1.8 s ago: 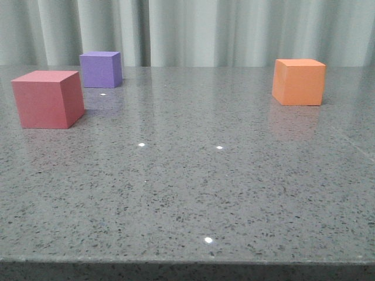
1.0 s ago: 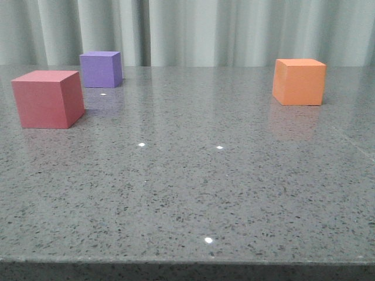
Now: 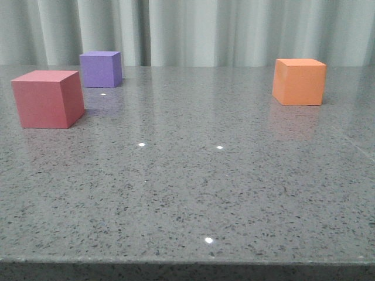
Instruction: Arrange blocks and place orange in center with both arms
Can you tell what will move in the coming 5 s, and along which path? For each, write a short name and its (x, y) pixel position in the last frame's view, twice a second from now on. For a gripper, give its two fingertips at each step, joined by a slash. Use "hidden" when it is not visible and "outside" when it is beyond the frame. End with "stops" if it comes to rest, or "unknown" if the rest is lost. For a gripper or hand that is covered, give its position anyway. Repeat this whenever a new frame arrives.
orange block: (299, 82) (299, 82) (299, 82) (300, 81) (303, 79) (223, 55) (188, 65) (173, 81) stops
right gripper: outside outside outside (279, 72)/(332, 75) (283, 72)/(328, 70) (205, 46)/(245, 45) (167, 54)/(212, 55) (148, 68)/(200, 70) outside outside outside

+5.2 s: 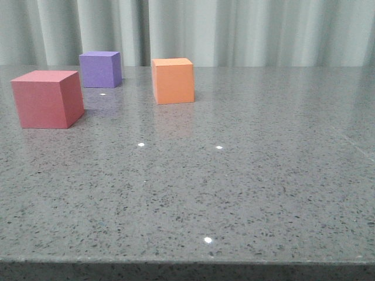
left gripper: outside outside outside outside outside outside outside outside outside (137, 26)/(193, 22) (141, 51)/(195, 47)

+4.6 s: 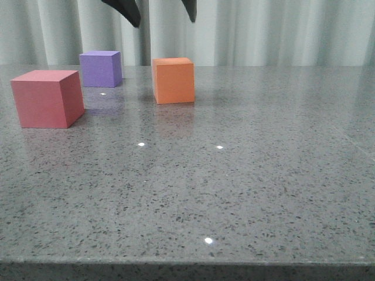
orange block: (173, 81) (173, 81) (165, 74) (125, 42) (84, 10) (64, 30) (72, 60) (77, 78) stops
left gripper: (137, 26)/(193, 22) (142, 57)/(196, 54) (138, 75)/(189, 73) (100, 41)/(149, 42) (63, 7)/(108, 10) (41, 26)/(88, 32) (50, 57)/(93, 63) (55, 75)/(98, 82) (54, 71)/(99, 76) (51, 63)/(100, 64) outside

